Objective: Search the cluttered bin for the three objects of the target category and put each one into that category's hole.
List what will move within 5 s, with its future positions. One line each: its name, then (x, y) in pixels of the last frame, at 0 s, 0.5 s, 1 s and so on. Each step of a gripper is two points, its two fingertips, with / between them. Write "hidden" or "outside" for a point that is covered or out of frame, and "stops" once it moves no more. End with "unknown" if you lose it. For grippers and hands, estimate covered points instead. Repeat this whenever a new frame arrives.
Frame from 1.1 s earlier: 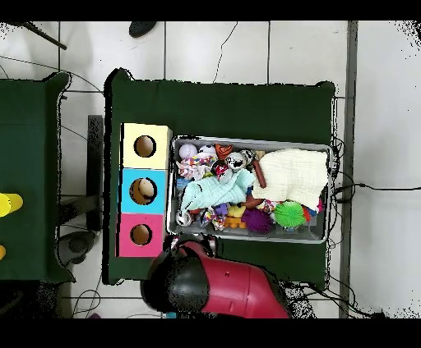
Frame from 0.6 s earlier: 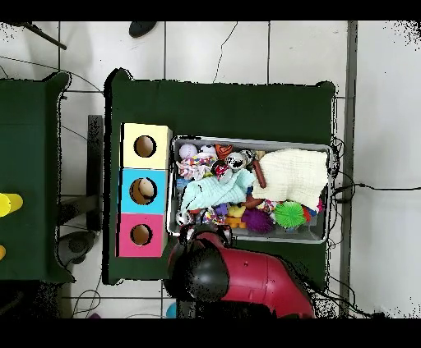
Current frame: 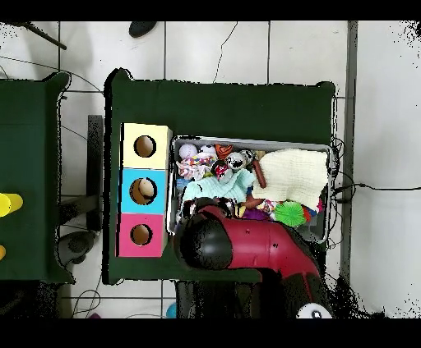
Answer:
gripper: (205, 199)/(220, 197) (194, 193)/(208, 190) (193, 199)/(206, 195) (196, 213)/(209, 209) (199, 218)/(211, 216) (197, 218)/(209, 215) (198, 218)/(209, 215) (199, 215)/(210, 211) (199, 210)/(210, 206) (204, 207)/(204, 207) (202, 206)/(202, 206)

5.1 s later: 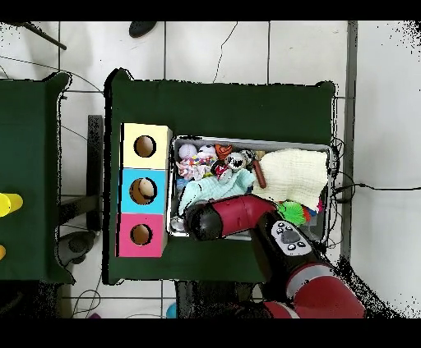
gripper: (202, 206)/(202, 206) (207, 206)/(207, 206) (217, 211)/(217, 211) (205, 206)/(205, 206) (196, 209)/(196, 209) (193, 225)/(204, 220) (196, 228)/(207, 222) (194, 227)/(205, 221) (189, 225)/(199, 218) (187, 225)/(196, 217) (184, 225)/(192, 217)

